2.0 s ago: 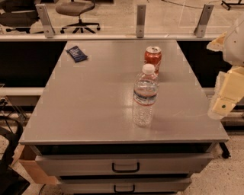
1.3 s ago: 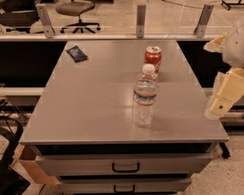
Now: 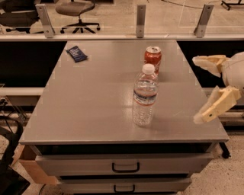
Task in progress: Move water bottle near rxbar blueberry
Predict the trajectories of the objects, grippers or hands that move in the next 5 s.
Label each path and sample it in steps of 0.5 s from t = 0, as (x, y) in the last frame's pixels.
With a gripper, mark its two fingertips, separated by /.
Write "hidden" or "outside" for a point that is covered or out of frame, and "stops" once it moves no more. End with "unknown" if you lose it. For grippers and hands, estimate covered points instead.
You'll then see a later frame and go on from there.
robot gripper: (194, 60)/(196, 120) (187, 66)/(190, 124) (183, 69)/(185, 126) (180, 70)/(182, 126) (178, 71)/(179, 127) (170, 72)/(171, 125) (163, 73)/(164, 123) (158, 70)/(158, 123) (152, 69)/(152, 125) (146, 73)/(142, 118) (142, 81)/(136, 105)

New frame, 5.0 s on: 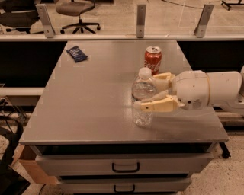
clear plastic water bottle: (144, 99) (142, 98) (139, 94) (131, 80) (115, 47) (98, 14) (83, 5) (85, 4) (87, 4) (90, 6) (93, 8)
robot gripper: (142, 81)/(136, 105) (140, 80)/(134, 103) (137, 77)/(130, 99) (129, 65)/(121, 83) (111, 37)/(102, 48) (94, 9)/(82, 12) (78, 0)/(67, 0) (80, 0)/(70, 0) (84, 0)/(73, 0) (89, 0)/(77, 1) (93, 0)/(82, 2)

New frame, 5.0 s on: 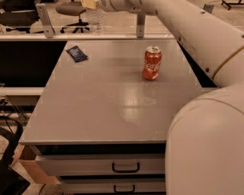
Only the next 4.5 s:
clear plastic water bottle: (93, 8) (96, 19) (97, 24) (97, 27) (95, 29) (93, 32) (95, 34) stops
robot gripper: (93, 0)/(82, 2) (96, 9)/(84, 12) (99, 16)/(87, 19) (99, 20)/(88, 23) (97, 23)/(85, 26) (96, 26)/(84, 29) (97, 28)/(85, 31) (98, 29)/(85, 32) (100, 28)/(84, 32) (101, 28)/(84, 32)

